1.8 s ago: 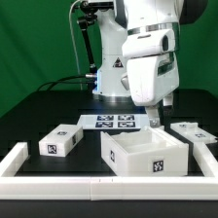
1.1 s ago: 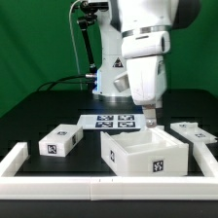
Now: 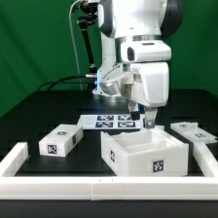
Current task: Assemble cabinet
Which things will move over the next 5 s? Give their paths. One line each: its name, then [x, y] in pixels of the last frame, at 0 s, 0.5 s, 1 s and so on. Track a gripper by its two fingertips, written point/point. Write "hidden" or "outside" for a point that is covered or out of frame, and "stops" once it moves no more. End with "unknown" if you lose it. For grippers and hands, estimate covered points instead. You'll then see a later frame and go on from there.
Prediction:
white cabinet body: [144, 153] [144, 153] [144, 153] [144, 153] [144, 153] [138, 152] [146, 152] [163, 157] [175, 161] stops
gripper: [148, 127]/[135, 121] [146, 129]/[134, 122] [149, 139]/[136, 129] [145, 147]/[134, 136] [141, 143]/[137, 139] [139, 141]/[138, 141] [145, 141]/[145, 141] [168, 145]/[167, 145] [180, 149]/[179, 148] [181, 152]/[177, 145] [184, 154]/[175, 140]

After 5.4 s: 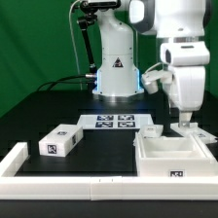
white cabinet door: [193, 133] [193, 133] [193, 133] [193, 133] [193, 133] [193, 133] [193, 133] [189, 128] [182, 120] [176, 115] [174, 119]
gripper: [183, 131]/[174, 120] [200, 121]/[189, 111] [204, 121]/[191, 112] [200, 124]/[181, 116] [200, 128]/[181, 119] [202, 135]/[185, 125] [195, 133]/[187, 128] [191, 131]/[190, 130] [183, 125]/[182, 124] [174, 110]/[173, 109] [171, 116]/[171, 116]

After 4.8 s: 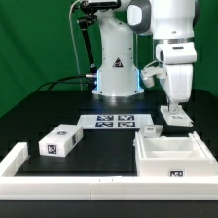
white cabinet door: [176, 116] [172, 122] [170, 124] [171, 125] [173, 124] [174, 124] [174, 125] [175, 125] stops
gripper: [173, 112]/[173, 111] [170, 117]/[170, 116] [167, 120]/[167, 119] [168, 120]/[168, 119] [170, 120]/[170, 119] [173, 120]/[173, 119] [171, 121]/[171, 120] [172, 121]/[171, 120] [172, 125]/[171, 123] [172, 123]/[172, 122] [173, 118]/[172, 117]

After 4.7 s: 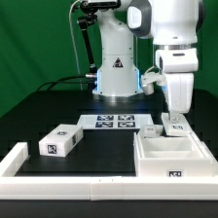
white cabinet door: [177, 125] [176, 125] [175, 125] [175, 125] [175, 125] [175, 125] [175, 124] [174, 125] [175, 127] [178, 132] [181, 138]
gripper: [174, 121]/[173, 120] [170, 119]/[170, 118] [170, 119]/[170, 118] [172, 121]/[171, 120] [171, 121]/[171, 120] [171, 120]/[171, 119] [171, 119]/[171, 118] [171, 122]/[171, 121] [172, 123]/[172, 122] [174, 128]/[173, 127] [176, 135]/[176, 134]

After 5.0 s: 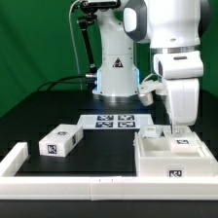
white cabinet door: [181, 138] [183, 141] [185, 145] [186, 147] stops
gripper: [176, 135]/[176, 134] [177, 135]/[176, 134] [180, 141]/[180, 140] [182, 144]/[181, 143] [182, 147]/[177, 138] [173, 122]/[170, 113] [164, 123]/[164, 114] [160, 123]/[161, 115] [155, 127]/[157, 119] [152, 136]/[155, 126] [152, 136]/[155, 129]

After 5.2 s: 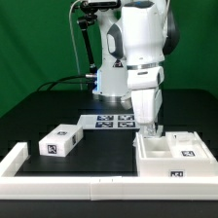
white cabinet door: [149, 135] [148, 134] [150, 130] [151, 125] [150, 124] [151, 125] [151, 127] [152, 127] [150, 124] [151, 124] [150, 125]
gripper: [152, 134]/[154, 131] [152, 133]/[152, 132] [154, 127]/[154, 127] [155, 122]/[155, 121] [154, 120]/[154, 120] [155, 123]/[155, 122] [155, 124]/[155, 123] [155, 124]/[155, 123] [154, 119]/[154, 119] [155, 120]/[155, 119] [153, 122]/[153, 121]

